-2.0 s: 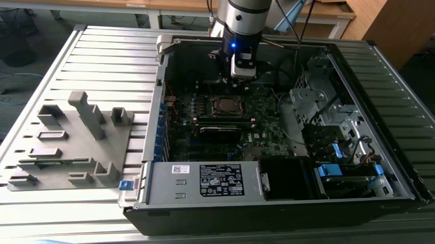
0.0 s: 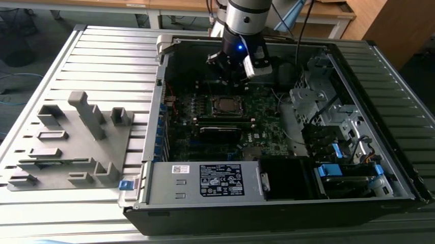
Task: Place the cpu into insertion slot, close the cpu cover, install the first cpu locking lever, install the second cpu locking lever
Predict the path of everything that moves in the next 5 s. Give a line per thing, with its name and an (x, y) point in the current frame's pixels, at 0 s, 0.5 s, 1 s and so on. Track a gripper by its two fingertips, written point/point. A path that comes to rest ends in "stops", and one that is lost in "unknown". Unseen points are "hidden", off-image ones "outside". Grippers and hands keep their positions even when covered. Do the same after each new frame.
gripper: (231, 91)/(230, 91) (231, 92)/(231, 92) (231, 93)/(231, 93) (230, 95)/(230, 95) (228, 97)/(228, 97) (227, 98)/(227, 98) (227, 98)/(226, 98) (223, 100)/(223, 100) (222, 102)/(222, 102) stops

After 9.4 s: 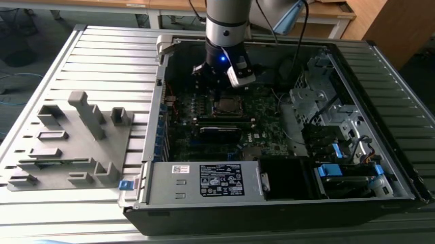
gripper: (219, 98)/(219, 98) (220, 95)/(219, 95) (220, 94)/(220, 94) (220, 94)/(220, 94) (224, 94)/(224, 94) (227, 94)/(227, 94) (229, 94)/(229, 94) (230, 94)/(229, 94) stops

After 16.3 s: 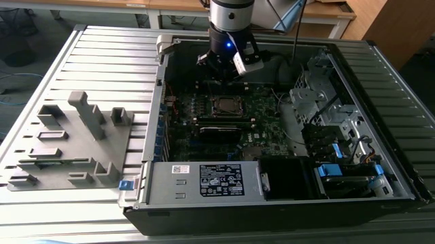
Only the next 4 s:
gripper: (226, 90)/(226, 90) (222, 91)/(222, 91) (219, 91)/(219, 91) (217, 91)/(216, 91) (216, 91)/(216, 91) (215, 91)/(215, 91) stops

